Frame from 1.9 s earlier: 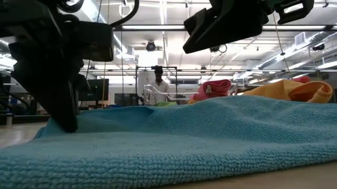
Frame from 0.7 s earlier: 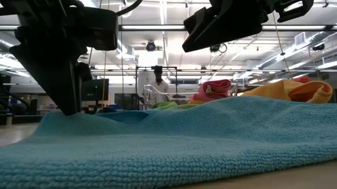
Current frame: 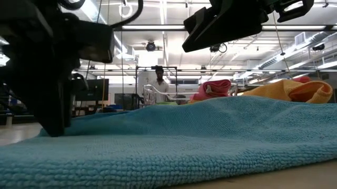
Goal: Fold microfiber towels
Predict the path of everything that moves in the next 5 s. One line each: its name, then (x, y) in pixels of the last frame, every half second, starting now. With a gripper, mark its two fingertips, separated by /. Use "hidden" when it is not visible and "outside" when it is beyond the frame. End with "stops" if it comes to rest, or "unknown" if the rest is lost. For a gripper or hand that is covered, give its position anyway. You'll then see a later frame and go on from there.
blue microfiber towel: (179, 142) (178, 142) (178, 142) (179, 142) (177, 141) (174, 140) (172, 138) (152, 137) (136, 136) (136, 138) (130, 142)
robot's left gripper: (62, 136)/(55, 136) (63, 133)/(62, 133) (68, 123)/(58, 120) (69, 127)/(61, 126) (63, 138)/(60, 138) (63, 124)/(63, 124) (63, 113)/(62, 114) (41, 121)/(40, 121) (27, 116)/(12, 121) (93, 103)/(77, 101) outside
robot's right gripper: (196, 44)/(184, 49) (196, 43)/(184, 48) (195, 43)/(184, 47) (195, 43)/(183, 47) (195, 40)/(183, 44) stops

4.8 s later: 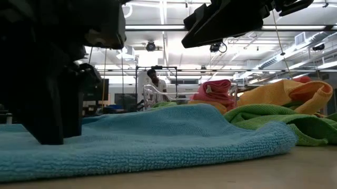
blue microfiber towel: (136, 141) (118, 145) (100, 149) stops
robot's left gripper: (41, 163)/(8, 174) outside outside outside outside outside outside outside outside outside outside
robot's right gripper: (196, 38)/(184, 44) (195, 27)/(182, 35) (176, 10)/(167, 22) (172, 7)/(163, 18) (169, 34)/(163, 41) outside/(148, 13) (87, 45)/(95, 53) (54, 74)/(64, 77) (68, 101)/(74, 101) (76, 106)/(79, 106) (67, 102)/(70, 102)

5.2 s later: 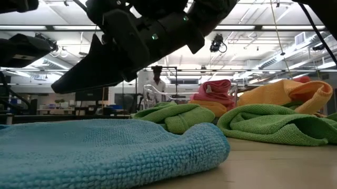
blue microfiber towel: (98, 150) (98, 152) (98, 152) (98, 152) (101, 151) (113, 148) (110, 151) (108, 154) (109, 153) (112, 148) (113, 145)
robot's left gripper: outside (3, 128)/outside (2, 125)/outside outside outside outside outside outside stops
robot's right gripper: (55, 88)/(60, 89) (89, 123)/(89, 120) (112, 115)/(111, 112) (113, 112)/(110, 111) (123, 133)/(120, 130) (122, 128)/(115, 127) (112, 80)/(104, 86) (167, 131)/(158, 126) (154, 127)/(146, 122) (132, 111)/(126, 108) (100, 69)/(95, 70)

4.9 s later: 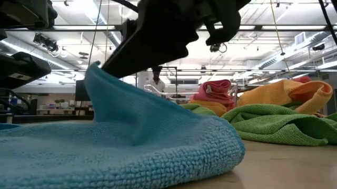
blue microfiber towel: (113, 144) (112, 150) (111, 151) (112, 147) (111, 146) (104, 144) (105, 146) (105, 146) (105, 146) (105, 146) (98, 146)
robot's right gripper: (103, 75)/(99, 76) (121, 120)/(116, 118) (148, 125)/(139, 119) (126, 104)/(119, 101) (124, 97)/(124, 97) (143, 122)/(134, 120) (152, 93)/(136, 88) (146, 118)/(135, 107) (154, 130)/(142, 119) (147, 125)/(144, 122) (138, 111)/(138, 111)

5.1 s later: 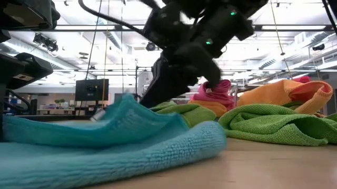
blue microfiber towel: (97, 146) (91, 144) (91, 144) (91, 144) (92, 144) (92, 144) (92, 145) (93, 144) (93, 143) (91, 139) (85, 142)
robot's right gripper: (140, 109)/(140, 109) (158, 117)/(158, 117) (154, 79)/(153, 81) (148, 60)/(141, 65) (140, 72)/(122, 76) (145, 111)/(121, 109) (145, 127)/(142, 127) (131, 108)/(130, 108) (132, 100)/(132, 100) stops

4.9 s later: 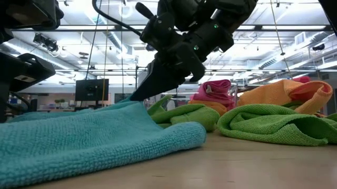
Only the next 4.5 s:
robot's left gripper: outside outside outside (1, 80)/outside outside outside outside outside outside outside
robot's right gripper: (132, 99)/(132, 99) (132, 99)/(131, 98) (136, 103)/(134, 101) (148, 82)/(143, 83) (142, 44)/(132, 52) (142, 33)/(130, 43) (146, 52)/(136, 59) (147, 53)/(137, 60) (147, 52)/(137, 59) (147, 47)/(136, 55)

